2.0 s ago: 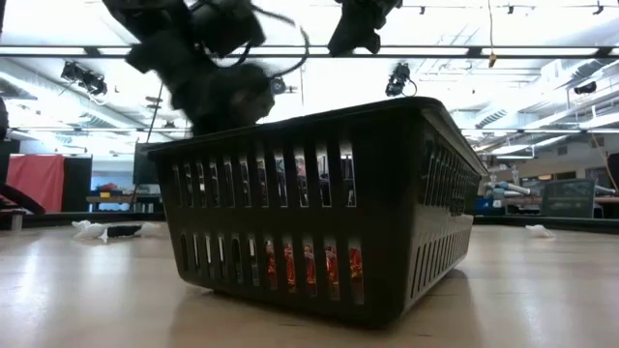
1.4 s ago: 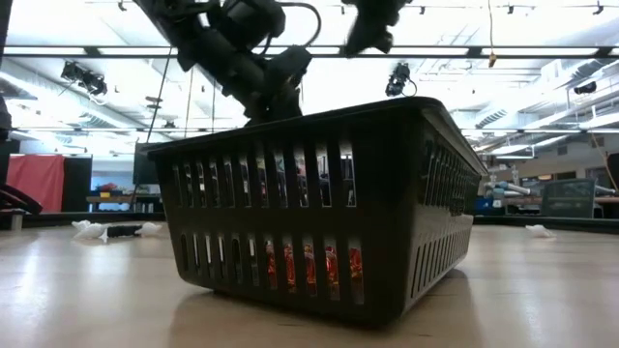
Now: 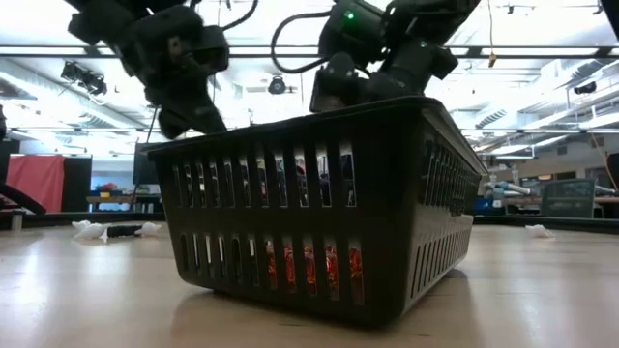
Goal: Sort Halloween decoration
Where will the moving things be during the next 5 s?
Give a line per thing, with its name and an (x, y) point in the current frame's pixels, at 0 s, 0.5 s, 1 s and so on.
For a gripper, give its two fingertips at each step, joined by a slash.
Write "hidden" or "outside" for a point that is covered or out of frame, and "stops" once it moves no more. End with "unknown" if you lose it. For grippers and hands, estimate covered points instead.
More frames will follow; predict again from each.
robot's left gripper: (226, 139)/(226, 137) (199, 139)/(199, 138) stops
robot's right gripper: (334, 199)/(330, 203) (338, 229)/(331, 228) (351, 232)/(343, 234) (342, 226)/(334, 227) (337, 237)/(330, 235) (331, 236)/(328, 234) (325, 228)/(324, 228) (324, 179)/(324, 179) (367, 193)/(369, 192) (371, 195)/(375, 196) (358, 158)/(365, 165)

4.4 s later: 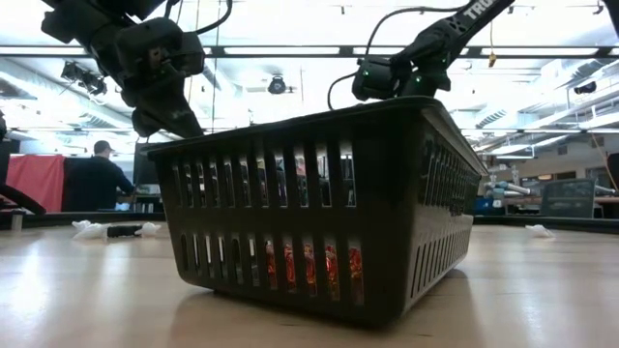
robot's left gripper: (201, 140)/(201, 138) (203, 140)/(203, 139) (201, 145)/(202, 142) (188, 155)/(189, 147) (160, 173)/(159, 166) (142, 194)/(147, 184) (152, 186)/(159, 175) (152, 187)/(158, 175) (151, 188)/(156, 177) (144, 193)/(149, 183) (149, 191)/(155, 181)
robot's right gripper: (372, 195)/(375, 196) (365, 172)/(372, 177) (335, 128)/(343, 140) (307, 123)/(319, 138) (314, 118)/(321, 133) (344, 185)/(344, 190) (353, 238)/(352, 237) (335, 237)/(336, 237) (335, 236)/(335, 236) (339, 164)/(340, 166) (353, 187)/(355, 188)

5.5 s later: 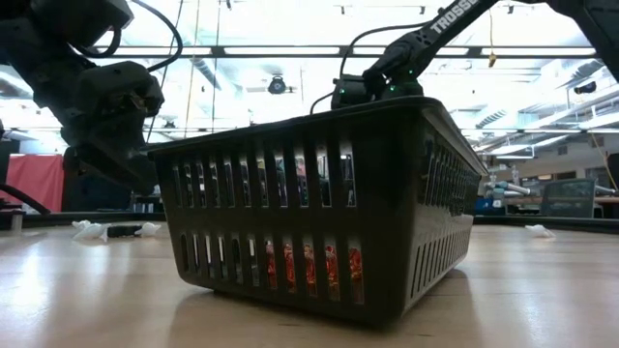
robot's left gripper: (149, 192)/(157, 181) (148, 160)/(153, 151) (158, 156)/(165, 145) (158, 162)/(165, 152) (158, 162)/(163, 152) (156, 162)/(161, 153) (156, 162)/(161, 153) (152, 164)/(157, 156) (139, 158)/(141, 150) (105, 173)/(109, 163) (118, 169)/(126, 159)
robot's right gripper: (357, 201)/(364, 205) (352, 170)/(361, 178) (333, 173)/(336, 184) (334, 202)/(334, 213) (334, 237)/(338, 240) (344, 250)/(344, 250) (350, 255)/(349, 253) (348, 240)/(347, 238) (296, 183)/(297, 183) (263, 152)/(264, 152) (232, 181)/(235, 181)

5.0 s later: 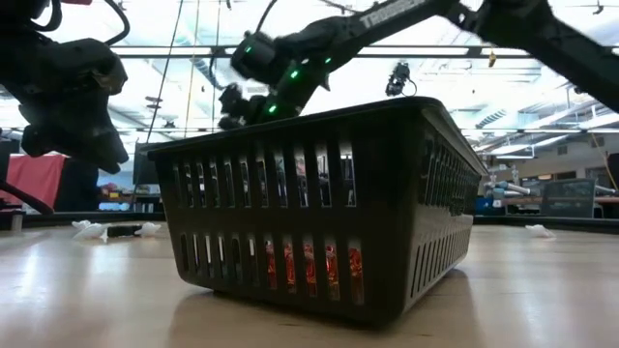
robot's left gripper: (118, 169)/(126, 159) (117, 170)/(125, 159) (113, 170)/(121, 158) (107, 173)/(114, 161) (104, 174)/(111, 161) stops
robot's right gripper: (232, 181)/(235, 181) (238, 201)/(242, 202) (244, 184)/(254, 189) (241, 145)/(246, 152) (299, 182)/(301, 187) (319, 215)/(321, 217) (314, 227)/(317, 226) (322, 237)/(321, 231) (316, 235)/(314, 231) (314, 231)/(314, 230) (314, 159)/(310, 168)

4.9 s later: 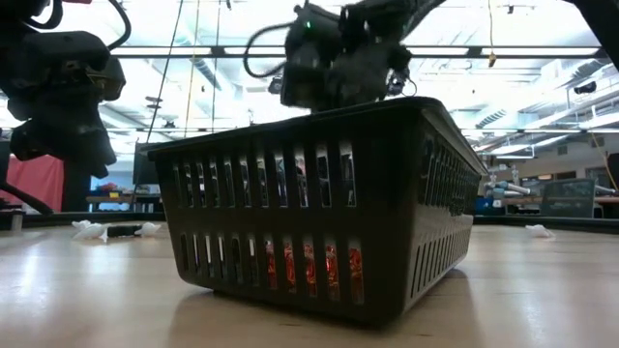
robot's left gripper: (105, 174)/(112, 161) (99, 175)/(104, 163) (100, 175)/(102, 163) (99, 174)/(102, 162) (87, 178)/(88, 166) (94, 180)/(96, 167) (155, 173)/(167, 160) (155, 176)/(169, 163) (152, 178)/(165, 166) (152, 178)/(164, 166) (147, 174)/(157, 162)
robot's right gripper: (308, 180)/(306, 185) (347, 120)/(337, 135) (383, 175)/(376, 191) (379, 207)/(376, 218) (318, 106)/(319, 116) (327, 91)/(329, 98) (304, 181)/(307, 188) (293, 237)/(298, 236) (297, 240)/(298, 238) (293, 230)/(294, 229) (248, 170)/(250, 170)

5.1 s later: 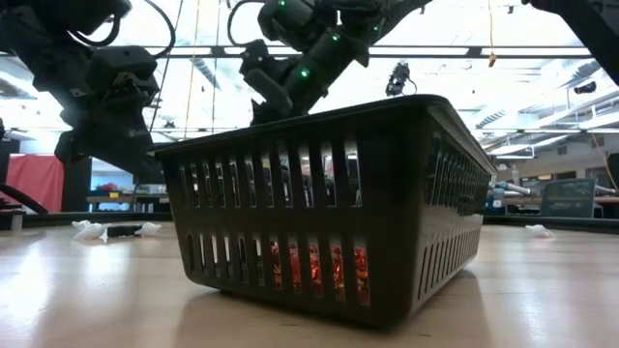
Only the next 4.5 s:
robot's left gripper: (146, 174)/(156, 161) (147, 173)/(158, 160) (144, 175)/(154, 162) (156, 156)/(166, 140) (170, 156)/(181, 144) stops
robot's right gripper: (242, 156)/(245, 157) (240, 179)/(243, 179) (232, 199)/(240, 202) (246, 143)/(255, 148) (307, 151)/(311, 156) (458, 195)/(453, 200) (552, 195)/(544, 199) (552, 239)/(542, 234) (548, 245)/(538, 242) (498, 222)/(494, 223)

